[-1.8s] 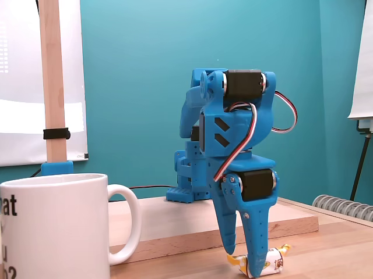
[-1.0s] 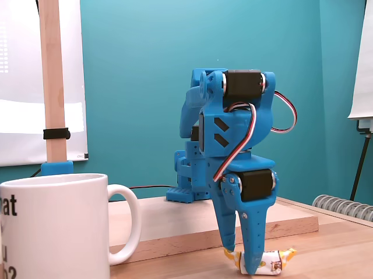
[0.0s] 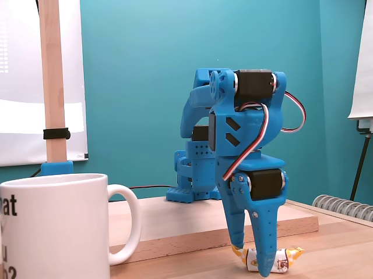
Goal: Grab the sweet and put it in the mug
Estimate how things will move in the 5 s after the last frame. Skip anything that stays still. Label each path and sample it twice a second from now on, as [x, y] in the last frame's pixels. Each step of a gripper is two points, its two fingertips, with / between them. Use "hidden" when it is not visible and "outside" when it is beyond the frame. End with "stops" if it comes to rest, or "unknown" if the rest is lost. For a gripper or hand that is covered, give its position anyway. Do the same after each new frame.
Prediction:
white and yellow wrapped sweet: [268, 260] [268, 260] [268, 260] [267, 260] [267, 259] [267, 259] [265, 257] [264, 255] [264, 245] [265, 221] [262, 176]
gripper: [242, 261]/[258, 275] [243, 261]/[258, 276] [245, 261]/[258, 276] [249, 261]/[262, 276] [265, 259]/[280, 274] [260, 260]/[273, 275] [260, 259]/[266, 265] [260, 257]/[263, 261] [260, 257]/[263, 261] [259, 236]/[262, 238] [262, 181]/[266, 182]

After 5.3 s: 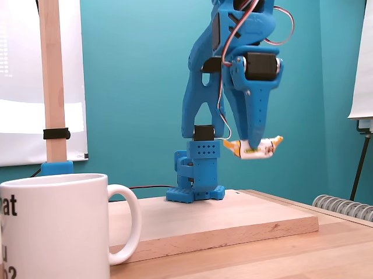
white and yellow wrapped sweet: [255, 148] [228, 139] [175, 140] [123, 133] [93, 134] [67, 142] [48, 155] [58, 169] [72, 176] hidden hidden
gripper: [252, 153]/[255, 153] [234, 141]/[237, 140] [172, 143]/[172, 143] [123, 134]/[121, 133] [90, 131]/[88, 129] [65, 153]/[62, 151] [48, 155]/[45, 153] [66, 172]/[64, 171] [73, 173]/[71, 171] [72, 174]/[65, 169] [73, 172]/[73, 171]

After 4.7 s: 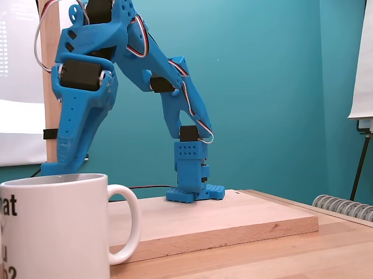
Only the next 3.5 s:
gripper: [72, 174]/[67, 170] [73, 172]/[73, 172] [89, 143]/[89, 142] [136, 129]/[136, 128] [170, 152]/[170, 152] [180, 161]/[180, 161] [177, 173]/[177, 172] [177, 179]/[178, 179]

